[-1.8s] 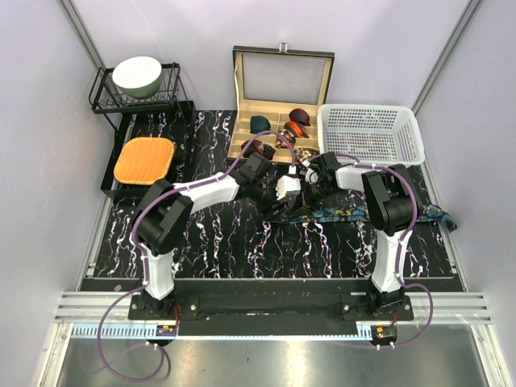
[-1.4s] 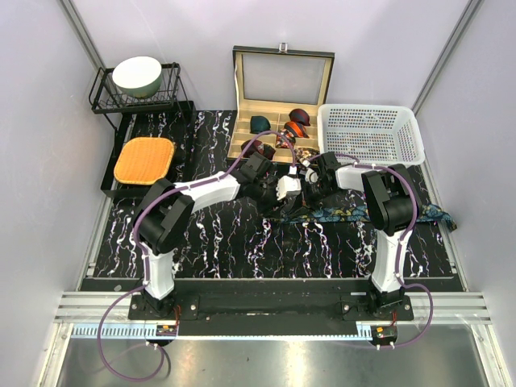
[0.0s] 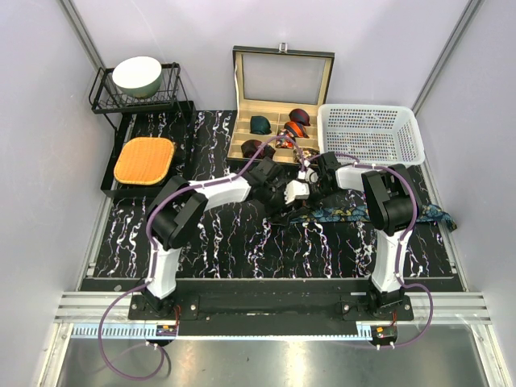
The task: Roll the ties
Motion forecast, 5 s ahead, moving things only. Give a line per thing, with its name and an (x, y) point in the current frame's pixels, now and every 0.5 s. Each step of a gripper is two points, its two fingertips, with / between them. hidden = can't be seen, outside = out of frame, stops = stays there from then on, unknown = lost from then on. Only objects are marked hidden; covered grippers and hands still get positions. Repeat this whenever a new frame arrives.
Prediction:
left gripper: (285, 225)/(293, 210) (283, 222)/(291, 210) (286, 219)/(291, 210) (287, 220)/(292, 212) (286, 221)/(291, 214) (286, 221)/(291, 214) (284, 222)/(291, 212) (280, 225)/(290, 210) (272, 230)/(280, 210) (279, 227)/(285, 212) (283, 224)/(287, 213)
right gripper: (294, 214)/(292, 211) (294, 214)/(292, 211) (294, 214)/(292, 211) (298, 213)/(294, 209) (310, 210)/(301, 202) (300, 214)/(295, 207) (295, 215)/(293, 212) stops

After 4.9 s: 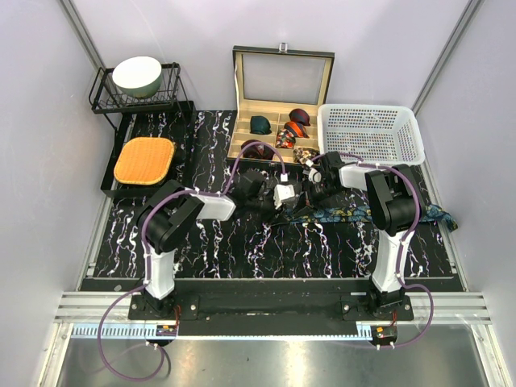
left gripper: (284, 224)/(289, 213) (279, 223)/(284, 214) (269, 225)/(276, 213) (274, 224)/(281, 213) (283, 221)/(289, 213) (286, 221)/(292, 213) (287, 222)/(293, 214) stops
right gripper: (294, 215)/(292, 212) (295, 217)/(293, 214) (295, 218)/(293, 214) (295, 218)/(293, 214) (295, 218)/(293, 214) (298, 217)/(295, 213) (303, 216)/(298, 210) (309, 216)/(301, 206) (313, 214)/(305, 204) (311, 212)/(305, 204) (307, 215)/(304, 210)

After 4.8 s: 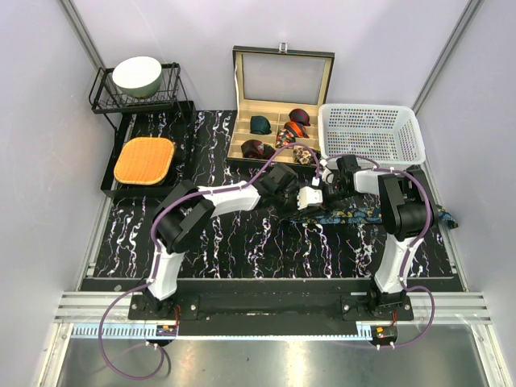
left gripper: (293, 221)/(298, 214) (286, 228)/(296, 211) (285, 231)/(293, 209) (289, 227)/(296, 212) (292, 224)/(297, 214) (289, 223)/(294, 214) stops

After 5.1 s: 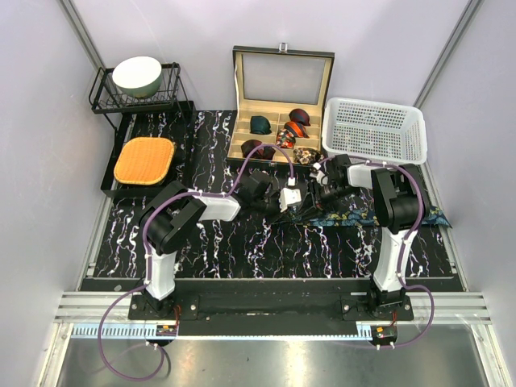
left gripper: (286, 222)/(290, 214) (288, 222)/(292, 213) (290, 223)/(294, 211) (291, 223)/(296, 210) (289, 222)/(295, 213) (286, 223)/(291, 215) (285, 223)/(291, 215) (285, 223)/(291, 215) (285, 228)/(293, 213) (284, 235)/(296, 212) (285, 229)/(297, 211)

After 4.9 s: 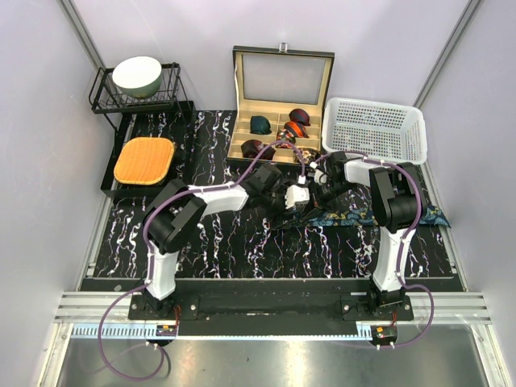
right gripper: (302, 219)/(299, 214) (302, 219)/(300, 214) (303, 219)/(300, 214) (311, 215)/(304, 205) (321, 216)/(313, 203) (317, 220)/(311, 207) (311, 217)/(307, 210) (309, 216)/(306, 211) (307, 222)/(305, 219) stops

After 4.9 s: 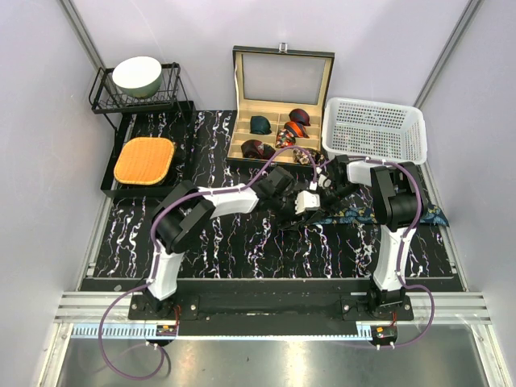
left gripper: (293, 230)/(302, 213) (293, 226)/(298, 216) (292, 225)/(297, 217) (292, 226)/(297, 217) (292, 226)/(297, 217) (289, 231)/(296, 216) (287, 237)/(296, 215) (281, 236)/(291, 215) (283, 231)/(290, 216) stops
right gripper: (307, 223)/(305, 219) (312, 214)/(309, 210) (313, 210)/(309, 206) (324, 208)/(315, 199) (316, 219)/(307, 208) (311, 219)/(305, 212) (307, 219)/(303, 215) (303, 221)/(299, 217) (299, 222)/(295, 218) (299, 223)/(294, 217) (305, 227)/(294, 214)

